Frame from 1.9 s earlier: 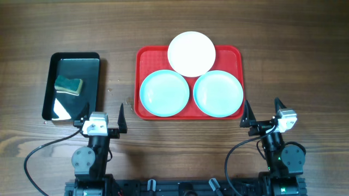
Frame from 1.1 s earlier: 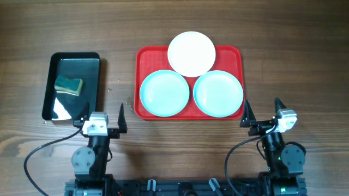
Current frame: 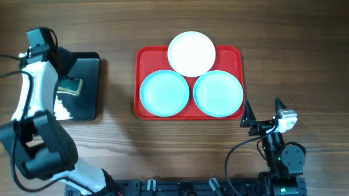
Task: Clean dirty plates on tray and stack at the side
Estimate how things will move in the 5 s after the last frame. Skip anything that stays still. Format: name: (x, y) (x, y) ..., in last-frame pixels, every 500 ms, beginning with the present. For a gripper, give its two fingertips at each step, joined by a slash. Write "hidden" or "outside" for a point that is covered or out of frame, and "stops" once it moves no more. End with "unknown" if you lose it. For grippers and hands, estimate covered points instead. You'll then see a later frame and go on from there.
green and yellow sponge: (69, 85) (68, 85) (73, 83) (77, 83) (76, 83) (76, 82) (71, 88) (68, 88) (73, 85) (74, 85) (77, 85)
robot's left gripper: (52, 82)/(68, 60) (63, 85)/(63, 84) (78, 83)/(79, 81) (90, 85)/(92, 79) (79, 86)/(82, 75) (81, 87)/(84, 75) (76, 97)/(79, 81) (65, 90)/(65, 86) (79, 90)/(83, 72) (78, 93)/(82, 70) (72, 94)/(77, 71)

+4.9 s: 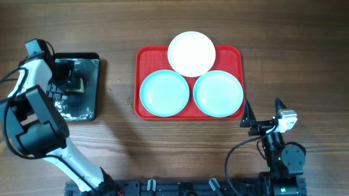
green and yellow sponge: (71, 85) (100, 84) (129, 83) (149, 84) (158, 90) (161, 93) (161, 93) (161, 93) (162, 95) (162, 99) hidden
robot's left gripper: (68, 94)/(73, 73) (78, 84)/(78, 84) (80, 79)/(80, 79) (167, 92)/(168, 92) (113, 62)/(139, 52) (111, 64)/(137, 55) (112, 65)/(137, 55) (112, 67)/(137, 57) (153, 90)/(161, 87) (149, 94)/(149, 94) (155, 89)/(155, 89)
robot's right gripper: (247, 101)/(275, 98) (247, 101)/(275, 98) (247, 101)/(275, 98) (247, 101)/(275, 98) (259, 99)/(294, 92) (218, 16)/(239, 5) (175, 75)/(184, 70) (185, 85)/(186, 84) stops

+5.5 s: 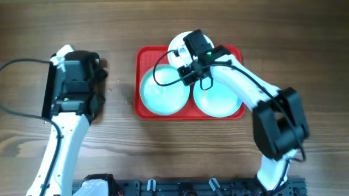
green and yellow sponge: hidden hidden hidden (149, 89) (148, 91) (147, 94) hidden (95, 83) (95, 83) (105, 80) (115, 77)
light blue plate: (165, 90) (159, 64) (160, 71) (163, 86) (164, 89) (165, 89) (161, 80) (176, 62) (270, 44) (270, 50) (271, 56)
white plate: (191, 54) (191, 54) (192, 53) (192, 53) (193, 52) (193, 52) (193, 52) (193, 52) (193, 52) (183, 63) (173, 73)
robot's left gripper: (89, 66)/(89, 66) (77, 79)/(77, 79) (101, 71)/(101, 71) (143, 80)/(143, 80) (121, 80)/(121, 80) (144, 89)/(144, 89) (76, 70)/(76, 70) (85, 77)/(85, 77) (85, 77)/(85, 77) (85, 72)/(85, 72) (88, 73)/(88, 73)
robot's right gripper: (184, 76)/(184, 76) (162, 39)/(162, 39) (179, 71)/(179, 71) (177, 72)/(177, 72) (179, 76)/(179, 76) (180, 75)/(180, 75) (172, 59)/(172, 59) (168, 42)/(168, 42) (296, 47)/(296, 47) (240, 33)/(263, 33) (209, 53)/(213, 53)

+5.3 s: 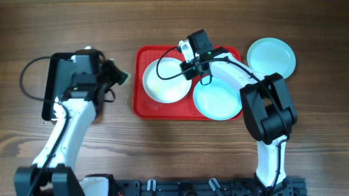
green and yellow sponge: (121, 75) (152, 78) (155, 78) (156, 78) hidden hidden hidden (94, 82) (94, 82) (101, 74) (135, 77)
white plate: (167, 80) (166, 80) (166, 80) (166, 73) (169, 57) (213, 49) (274, 53) (272, 59) stops
light blue plate: (219, 97) (219, 97) (219, 97) (219, 97) (219, 97) (219, 97) (219, 97) (219, 97) (217, 96) (201, 85) (186, 79)
robot's left gripper: (111, 70)/(111, 70) (164, 78)/(164, 78) (137, 66)/(137, 66) (139, 76)/(139, 76) (72, 72)/(73, 72) (80, 79)/(80, 79) (80, 80)/(80, 80) (83, 76)/(83, 76) (83, 76)/(83, 76) (84, 76)/(84, 76) (169, 65)/(169, 65)
robot's right gripper: (185, 70)/(187, 69) (184, 67)/(184, 67) (183, 69)/(184, 69) (180, 70)/(181, 70) (183, 38)/(183, 38) (202, 23)/(202, 23) (291, 53)/(304, 60) (224, 79)/(241, 69) (227, 85)/(235, 80) (229, 84)/(229, 84) (198, 71)/(198, 71)

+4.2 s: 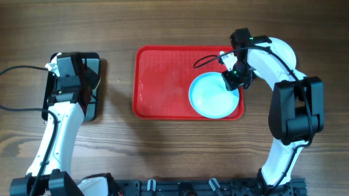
green and yellow sponge: (94, 82) (106, 69) (155, 82) (174, 84) (174, 82) (171, 80) hidden hidden hidden hidden hidden
light blue plate: (214, 95) (193, 78) (182, 80) (178, 83) (178, 86) (178, 86) (176, 85) (169, 88) (176, 57) (197, 64) (212, 69)
robot's left gripper: (83, 76)/(83, 76) (100, 66)/(100, 66) (177, 79)/(177, 79) (155, 79)/(155, 79) (165, 78)/(165, 78) (169, 71)/(169, 71) (139, 70)/(139, 70) (81, 69)/(81, 69) stops
robot's right gripper: (228, 89)/(236, 86) (214, 72)/(215, 72) (197, 74)/(200, 73) (198, 78)/(198, 78) (199, 77)/(199, 77) (198, 76)/(198, 76) (198, 78)/(198, 78) (186, 70)/(186, 69) (179, 38)/(179, 38) (178, 43)/(178, 42) (230, 50)/(236, 47)

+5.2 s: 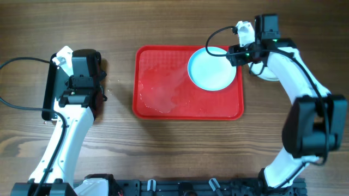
light blue plate: (212, 69) (227, 53) (256, 53) (271, 58) stops
robot's left gripper: (82, 69)/(82, 69) (82, 69)/(83, 69) (86, 70)/(86, 70) (65, 80)/(65, 80) (48, 71)/(64, 49) (59, 87)/(74, 65) (59, 87)/(74, 65) (59, 87)/(74, 65) (59, 87)/(74, 65) (98, 91)/(126, 89) (98, 100)/(127, 102)
robot's right gripper: (227, 56)/(238, 52) (225, 63)/(225, 62) (308, 56)/(308, 56) (244, 49)/(261, 53) (225, 58)/(248, 52) (221, 62)/(249, 61) (226, 107)/(254, 92) (240, 105)/(269, 96) (245, 102)/(275, 97) stops

